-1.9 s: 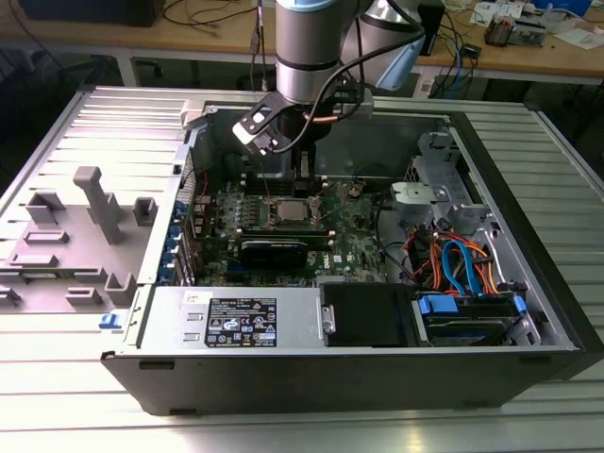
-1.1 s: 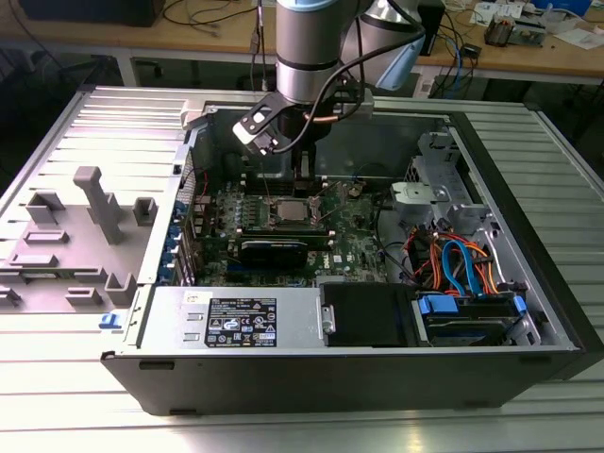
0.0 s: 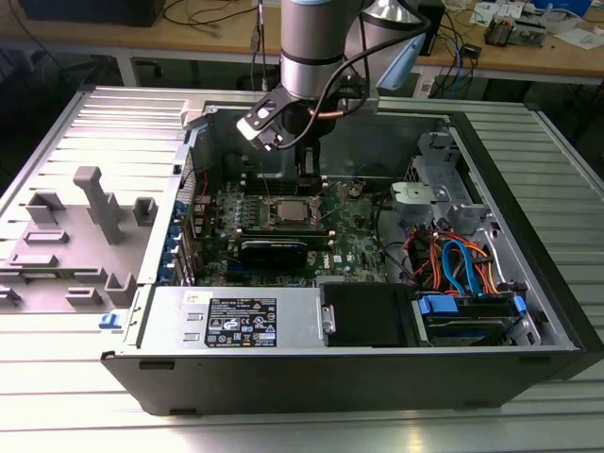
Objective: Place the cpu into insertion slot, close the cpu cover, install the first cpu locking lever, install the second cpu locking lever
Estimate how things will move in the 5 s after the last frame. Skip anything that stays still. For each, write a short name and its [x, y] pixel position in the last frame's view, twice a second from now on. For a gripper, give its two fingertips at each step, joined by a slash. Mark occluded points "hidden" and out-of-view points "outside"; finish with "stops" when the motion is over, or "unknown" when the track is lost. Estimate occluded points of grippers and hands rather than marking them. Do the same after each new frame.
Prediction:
gripper: [304, 192]/[304, 192] [308, 192]/[308, 192] [312, 192]/[312, 192] [314, 189]/[314, 189] [315, 188]/[315, 187] [321, 188]/[321, 187] [324, 187]/[324, 187] [327, 186]/[327, 186] [334, 185]/[334, 185] [338, 185]/[338, 185] [352, 185]/[352, 185]

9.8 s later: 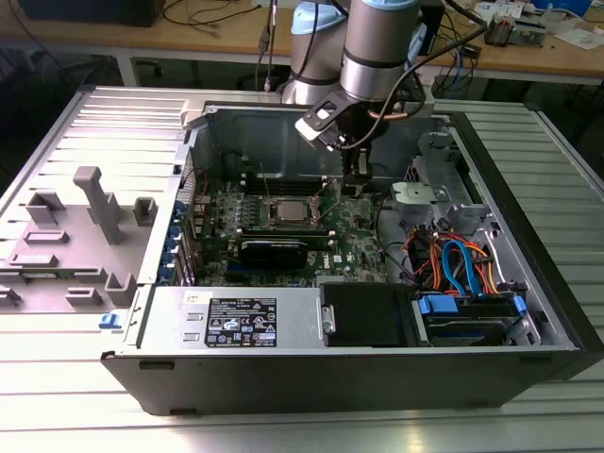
metal CPU socket cover: [327, 198] [325, 198] [324, 197] [322, 197] [321, 196] [319, 196] [317, 195] [315, 195] [314, 195] [310, 198] [305, 202]
gripper: [346, 192]/[346, 192] [345, 192]/[344, 192] [344, 192]/[344, 192] [342, 191]/[342, 190] [339, 190]/[339, 190] [335, 190]/[335, 190] [330, 190]/[330, 190] [328, 190]/[328, 190] [325, 190]/[325, 190] [321, 190]/[321, 190] [317, 190]/[317, 190]

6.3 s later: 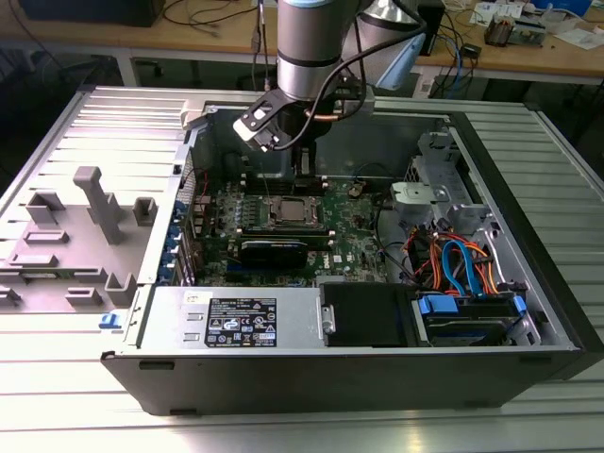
gripper: [298, 193]/[298, 192] [294, 194]/[294, 194] [290, 196]/[290, 196] [288, 199]/[288, 199] [286, 201]/[286, 200] [283, 204]/[283, 204] [281, 206]/[281, 206] stops

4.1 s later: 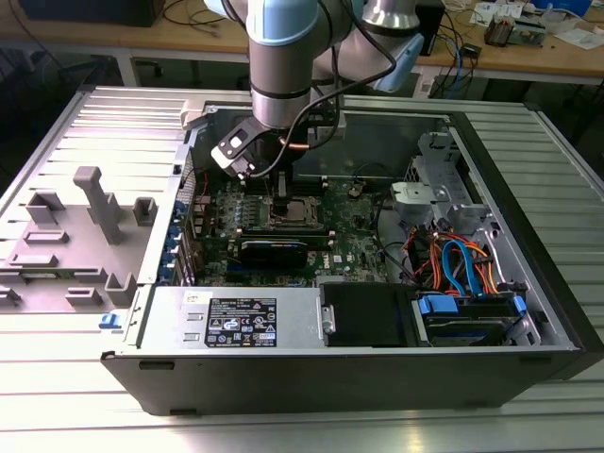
gripper: [279, 211]/[279, 211] [279, 211]/[279, 211] [279, 210]/[279, 209] [284, 210]/[284, 209] [289, 210]/[289, 209] stops

